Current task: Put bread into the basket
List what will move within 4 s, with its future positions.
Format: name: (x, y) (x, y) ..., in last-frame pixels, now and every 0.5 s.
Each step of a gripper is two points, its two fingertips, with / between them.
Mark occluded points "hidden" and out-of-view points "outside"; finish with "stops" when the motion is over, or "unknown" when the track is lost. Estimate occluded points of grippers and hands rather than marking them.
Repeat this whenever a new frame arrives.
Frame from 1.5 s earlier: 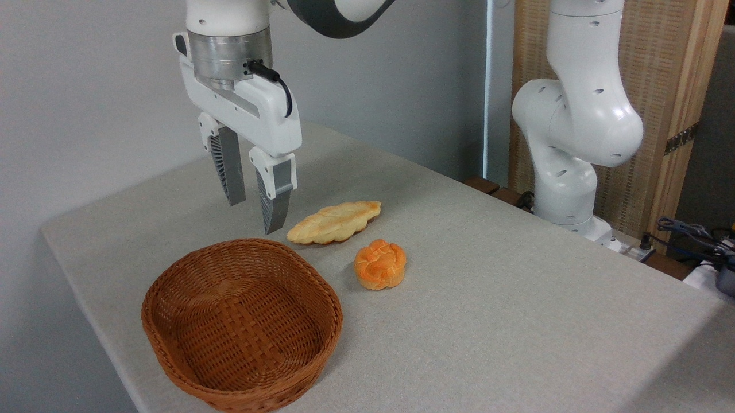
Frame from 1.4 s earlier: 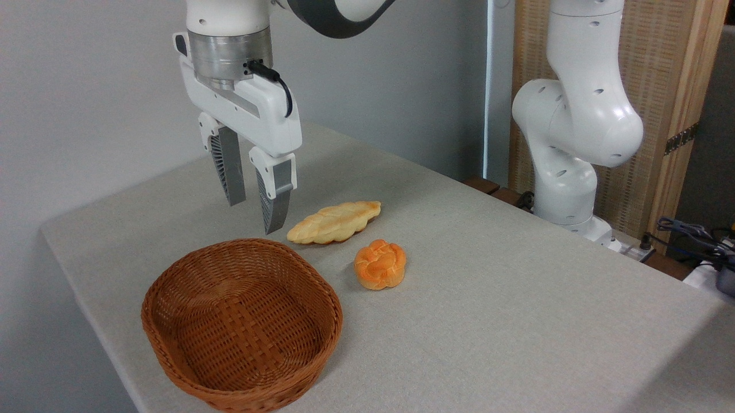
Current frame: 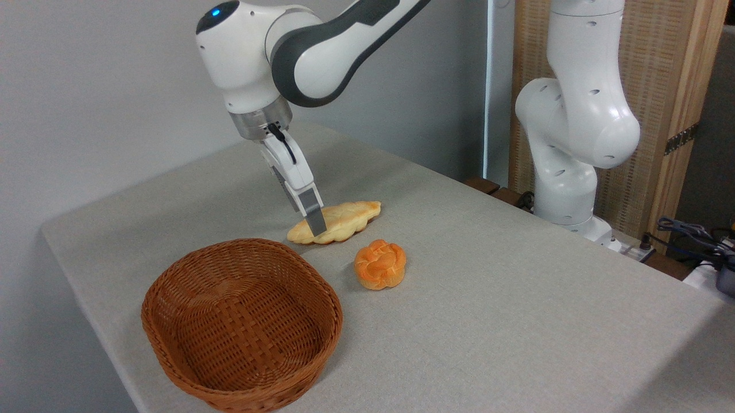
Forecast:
long pale yellow bread: (334, 223) (334, 223) (335, 223) (335, 224) (307, 231) (263, 244) (218, 257) (202, 274) (204, 295)
robot gripper: (307, 205)/(319, 234) (315, 212)/(326, 239) (322, 220)/(331, 241) (324, 224)/(331, 238) (296, 230)/(303, 244) (248, 241)/(258, 256) (201, 253)/(213, 268) (192, 244)/(211, 264) (207, 222)/(238, 250)

